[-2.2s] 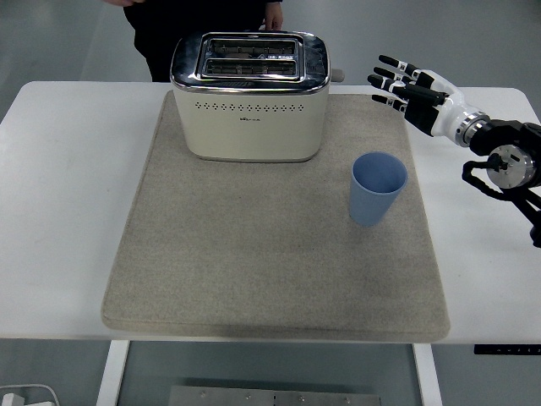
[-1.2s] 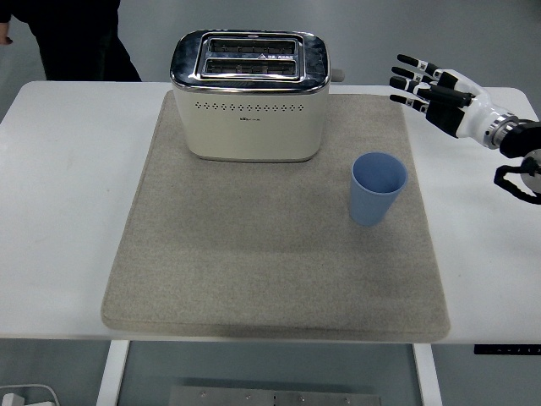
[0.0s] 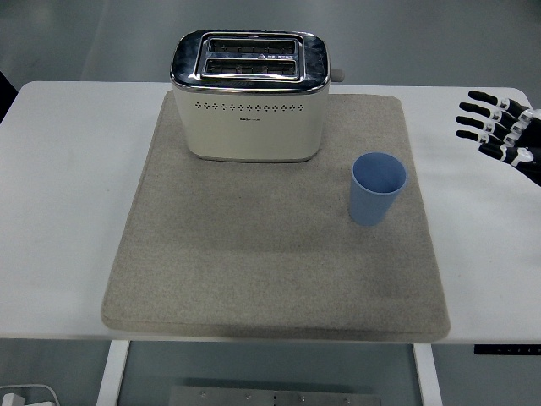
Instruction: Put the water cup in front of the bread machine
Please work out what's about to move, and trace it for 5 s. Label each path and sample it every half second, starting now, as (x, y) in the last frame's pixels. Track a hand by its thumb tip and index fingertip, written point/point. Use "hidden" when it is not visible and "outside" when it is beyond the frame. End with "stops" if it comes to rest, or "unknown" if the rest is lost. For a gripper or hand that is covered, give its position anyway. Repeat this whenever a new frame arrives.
blue plastic cup: (376, 188) (376, 188) (375, 188) (370, 188) (366, 188) (367, 187) (367, 187) (368, 186) (368, 186) (367, 186) (362, 186)
black and white robot hand: (479, 148)/(469, 94) (443, 181)/(437, 129) (408, 195)/(405, 142) (385, 199)/(384, 145) (372, 201)/(372, 148) (372, 201)/(373, 148) (371, 200)/(373, 148) (369, 199)/(372, 148) (362, 199)/(365, 149) (354, 198)/(358, 148) (344, 196)/(349, 148)

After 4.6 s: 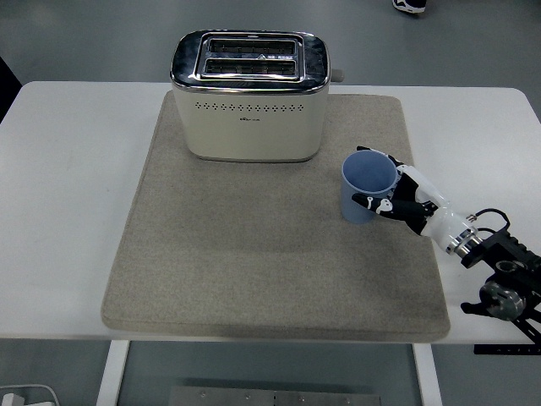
blue plastic cup: (367, 186) (360, 186) (355, 187) (316, 174) (265, 170) (267, 163) (273, 161) (276, 166) (275, 168) (272, 166) (268, 171)
black and white robot hand: (353, 197)/(357, 148) (341, 196)/(347, 148) (338, 190)/(341, 148) (298, 177)/(301, 134) (246, 174)/(249, 130) (247, 167)/(251, 125) (251, 165)/(258, 125) (254, 170)/(262, 130) (253, 174)/(261, 131) (250, 174)/(260, 127) (247, 173)/(259, 124)

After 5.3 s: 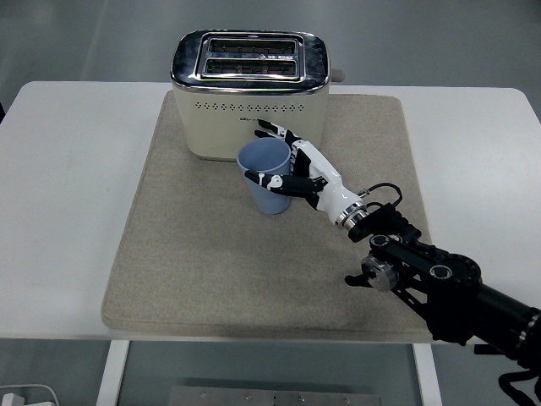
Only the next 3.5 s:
black and white robot hand: (245, 173)/(258, 122) (238, 178)/(250, 125) (267, 167)/(278, 120) (272, 166)/(282, 116) (282, 162)/(291, 111) (314, 146)/(324, 99) (342, 117)/(355, 85) (356, 104)/(365, 86)

